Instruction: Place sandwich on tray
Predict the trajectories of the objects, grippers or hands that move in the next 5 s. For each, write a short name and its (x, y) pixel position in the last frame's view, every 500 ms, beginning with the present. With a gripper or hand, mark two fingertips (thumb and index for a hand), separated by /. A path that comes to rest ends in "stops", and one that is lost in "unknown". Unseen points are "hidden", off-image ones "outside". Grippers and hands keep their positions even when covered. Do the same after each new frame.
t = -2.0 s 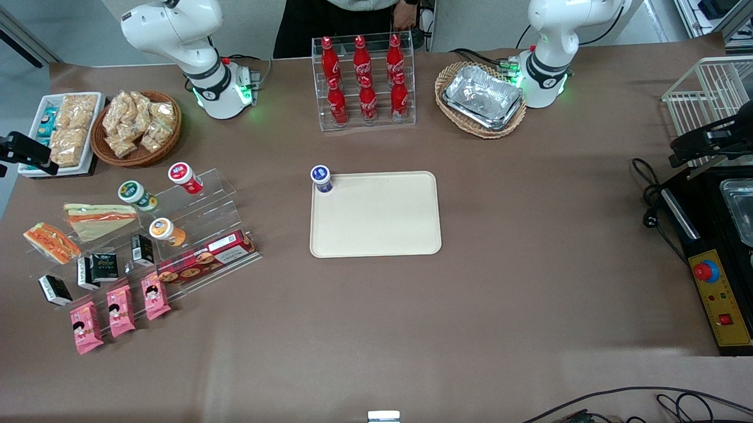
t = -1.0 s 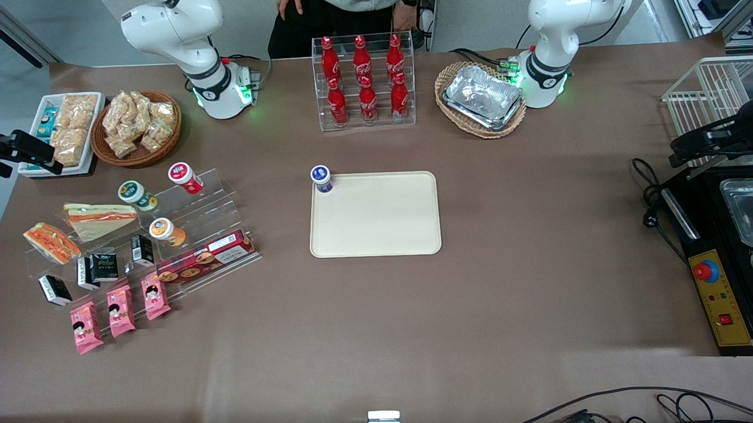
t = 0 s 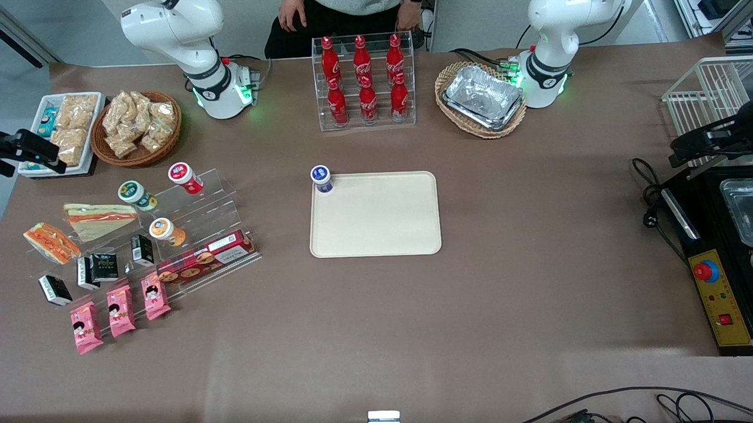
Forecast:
gripper: (17, 173)/(64, 170) outside/(47, 169) outside/(19, 162) outside/(15, 162) outside/(9, 170) outside outside outside outside outside outside

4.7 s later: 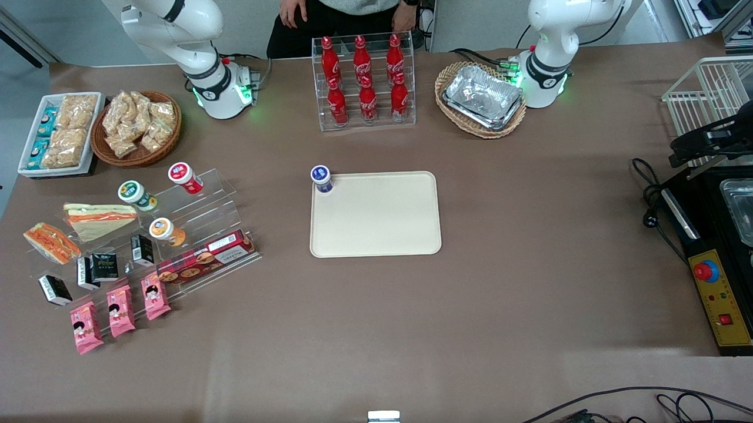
wrapped triangular sandwich: (52, 243) (52, 243) (52, 243) (52, 243) (52, 243) (52, 243) (52, 243) (47, 244) (40, 244) (32, 244) (19, 241)
gripper: outside (1, 197)/outside (13, 201)/outside (25, 209)/(11, 243) (36, 216)/(21, 250) (48, 216)/(33, 249) (51, 217)/(36, 249) (57, 230)/(49, 248) (54, 233)/(48, 247) (24, 236)/(18, 251) outside

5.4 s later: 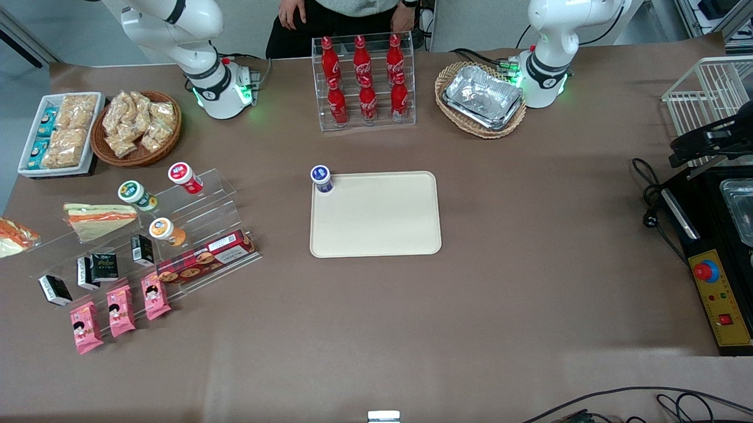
wrapped triangular sandwich: (8, 239) (33, 240) (87, 241) (136, 241) (194, 233) (242, 230) (283, 230) (324, 230) (354, 221) (364, 221) (366, 227)
hand on the right: (393, 26)/(398, 33) (393, 26)/(398, 33) (393, 26)/(398, 33) (393, 26)/(398, 33) (392, 24)/(397, 31) (381, 19)/(386, 25) (367, 12)/(372, 17) (352, 5)/(358, 10) (360, 10)/(364, 17) stops
gripper: outside (27, 232)/(33, 240) (88, 229)/(98, 233) (131, 224)/(143, 226) (183, 215)/(196, 212) (233, 207)/(244, 200) (266, 212)/(275, 203) (301, 223)/(305, 213) (341, 223)/(342, 213) (357, 224)/(356, 215) (359, 232)/(359, 224)

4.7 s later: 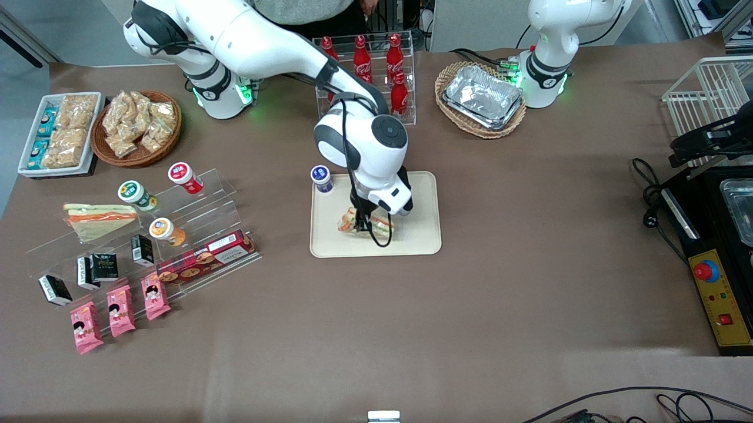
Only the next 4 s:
wrapped triangular sandwich: (365, 222) (367, 228) (372, 230) (374, 233) stops
gripper: (357, 227)/(357, 219) (361, 231)/(360, 223) (365, 234)/(365, 225) (367, 237)/(366, 224) (367, 244)/(367, 216) (347, 252)/(356, 222) (282, 247)/(305, 215) (183, 243)/(223, 216) (91, 227)/(141, 212)

